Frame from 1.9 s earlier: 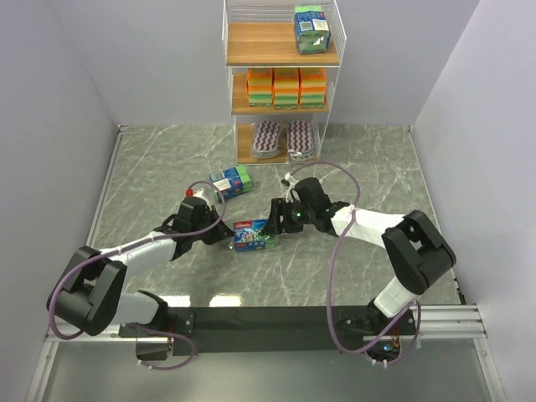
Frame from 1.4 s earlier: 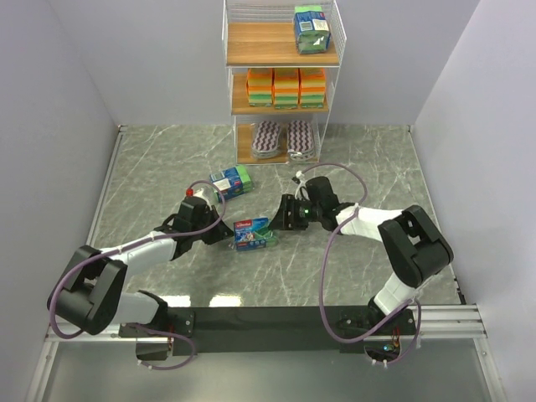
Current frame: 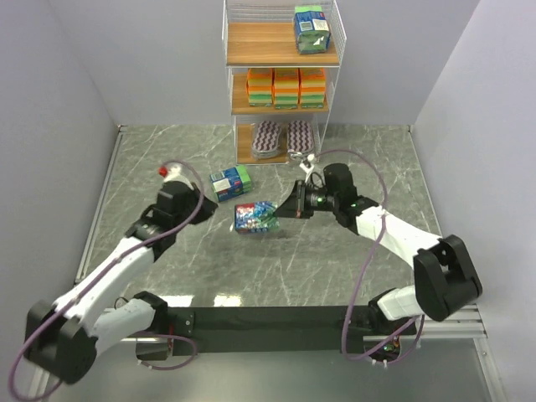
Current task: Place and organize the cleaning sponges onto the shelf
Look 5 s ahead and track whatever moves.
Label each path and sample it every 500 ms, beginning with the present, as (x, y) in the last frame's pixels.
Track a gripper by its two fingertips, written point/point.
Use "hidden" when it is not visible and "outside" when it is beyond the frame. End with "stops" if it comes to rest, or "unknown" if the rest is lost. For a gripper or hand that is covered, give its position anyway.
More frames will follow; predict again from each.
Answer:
green sponge pack with blue and red label: (255, 218) (265, 115) (275, 27) (267, 20) (272, 24) (277, 27) stops
robot's left gripper: (215, 205)/(215, 205) (201, 200)/(201, 200) (199, 206)/(199, 206) (201, 207)/(201, 207) (198, 211)/(198, 211) (196, 212)/(196, 212) (194, 214)/(194, 214) (195, 213)/(195, 213) (202, 192)/(202, 192) (207, 141)/(207, 141) (226, 164)/(226, 164)
robot's right gripper: (274, 213)/(274, 213) (285, 125)/(285, 125) (290, 44)/(290, 44) (275, 35)/(275, 35) (281, 37)/(281, 37) (282, 41)/(282, 41) (283, 22)/(286, 51) (301, 57)/(307, 81) (293, 164)/(310, 171) (285, 213)/(295, 214) (288, 219)/(299, 220)

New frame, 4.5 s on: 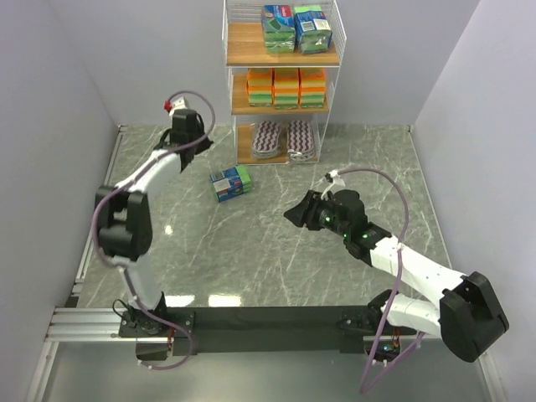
green sponge pack with blue barcode label: (231, 183) (231, 183) (242, 201) (251, 213) (251, 213) (251, 213) (251, 213) (251, 213) (252, 212) (256, 209) (261, 185)
robot's left gripper: (207, 141)/(207, 141) (226, 164)/(226, 164) (242, 190)/(242, 190) (235, 175)/(235, 175) (225, 209)/(235, 202) (226, 211)/(237, 202) (231, 214)/(240, 207) (228, 215)/(239, 206) (229, 219)/(239, 211) (239, 214)/(239, 214) (243, 193)/(243, 193)
robot's right gripper: (285, 213)/(295, 214) (288, 219)/(299, 220) (287, 222)/(298, 223) (288, 220)/(302, 222) (290, 220)/(307, 223) (292, 221)/(310, 225) (293, 222)/(311, 225) (294, 223)/(312, 227) stops

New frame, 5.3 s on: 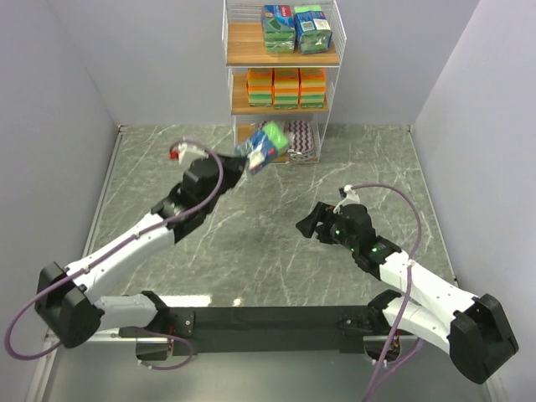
green sponge pack with blue barcode label: (263, 147) (250, 97) (241, 63) (240, 39) (245, 29) stops
robot's left gripper: (245, 157)/(245, 157) (238, 109)/(238, 109) (229, 89)/(229, 89) (235, 65)/(235, 65) (246, 52)/(246, 52) (245, 44)/(245, 44) (245, 48)/(244, 35) (240, 41)/(240, 27) (242, 37)/(242, 24) (247, 50)/(249, 29) (225, 127)/(240, 118)
robot's right gripper: (297, 224)/(315, 228) (300, 227)/(317, 231) (301, 227)/(318, 231) (301, 230)/(318, 233) (301, 232)/(318, 234) (301, 233)/(318, 235) (302, 233)/(319, 235) (303, 234)/(320, 236) (303, 234)/(321, 237) (304, 236)/(321, 239) (307, 229)/(328, 232)

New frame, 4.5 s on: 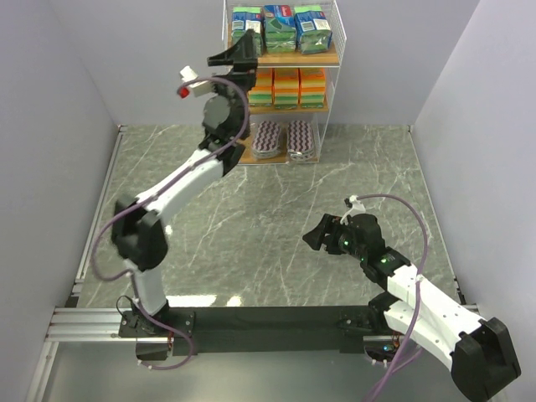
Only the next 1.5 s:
robot's left gripper: (247, 51)/(249, 29) (225, 127)/(240, 119) (214, 193)/(239, 192) (209, 194)/(235, 193)
robot's right gripper: (304, 236)/(321, 239) (307, 228)/(328, 231) (323, 220)/(343, 225) (331, 220)/(351, 227)

